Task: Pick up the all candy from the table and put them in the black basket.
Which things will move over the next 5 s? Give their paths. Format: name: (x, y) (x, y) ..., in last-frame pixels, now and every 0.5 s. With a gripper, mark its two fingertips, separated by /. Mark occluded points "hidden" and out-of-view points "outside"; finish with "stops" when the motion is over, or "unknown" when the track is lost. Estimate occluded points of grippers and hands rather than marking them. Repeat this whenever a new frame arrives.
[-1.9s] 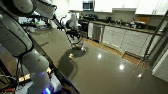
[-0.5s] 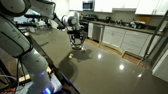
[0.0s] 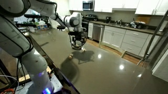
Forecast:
gripper: (82, 46)/(76, 45) (80, 51)/(74, 49) (78, 55)/(71, 53) (75, 56)/(69, 53) (74, 58)/(68, 54) (74, 58)/(69, 54) (73, 58)/(69, 56) (71, 58)/(70, 57) (71, 56)/(70, 56) (73, 54)/(73, 54) (74, 53)/(72, 53)

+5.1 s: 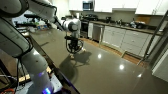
gold wrapped candy: (72, 57) (72, 57) (72, 57) (72, 57) (72, 57) (72, 57) (72, 57) (72, 57) (72, 57) (73, 53) (74, 49)
gripper: (75, 54)/(72, 53) (76, 55)/(70, 53) (76, 55)/(69, 53) (74, 56)/(68, 54) (74, 57)/(68, 54) (75, 57)/(69, 55) (74, 58)/(69, 56) (72, 58)/(70, 57) (72, 58)/(71, 57) (73, 55)/(72, 55) (75, 51)/(73, 51)

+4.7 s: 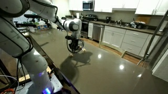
gold wrapped candy: (73, 51) (74, 48) (75, 44) (75, 42) (75, 42) (75, 42) (78, 46) (78, 46) (78, 46) (78, 46) hidden
gripper: (74, 54)/(73, 53) (75, 49)/(74, 49) (76, 45)/(74, 45) (77, 42)/(76, 42) (76, 42)/(75, 42) (76, 42)/(75, 41) (77, 41)/(74, 41) (79, 41)/(73, 40) (81, 44)/(74, 43) (80, 47)/(73, 46) (78, 50)/(71, 48)

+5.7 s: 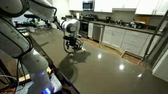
gold wrapped candy: (71, 55) (71, 55) (71, 55) (71, 55) (71, 55) (71, 55) (71, 55) (71, 54) (72, 52) (73, 48) (73, 44)
gripper: (74, 52)/(68, 49) (74, 54)/(68, 52) (75, 55)/(69, 53) (74, 55)/(70, 54) (74, 55)/(69, 54) (74, 56)/(68, 54) (72, 56)/(69, 55) (72, 56)/(70, 55) (73, 54)/(72, 54) (74, 49)/(73, 49) (75, 46)/(74, 46)

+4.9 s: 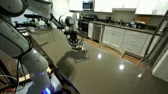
gold wrapped candy: (73, 45) (74, 42) (76, 40) (75, 43) (75, 46) (76, 47) stops
gripper: (75, 47)/(74, 46) (75, 44)/(74, 44) (77, 40)/(75, 40) (77, 40)/(76, 41) (78, 41)/(74, 41) (80, 40)/(74, 40) (82, 40)/(76, 40) (85, 42)/(79, 41) (85, 45)/(79, 44) (85, 45)/(79, 44) (86, 46)/(81, 45)

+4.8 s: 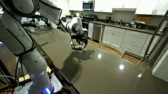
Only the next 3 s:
gripper: (86, 46)/(80, 45) (87, 47)/(81, 46) (88, 49)/(82, 47) (89, 49)/(83, 48) (88, 49)/(82, 48) (86, 49)/(80, 47) (86, 49)/(81, 47)

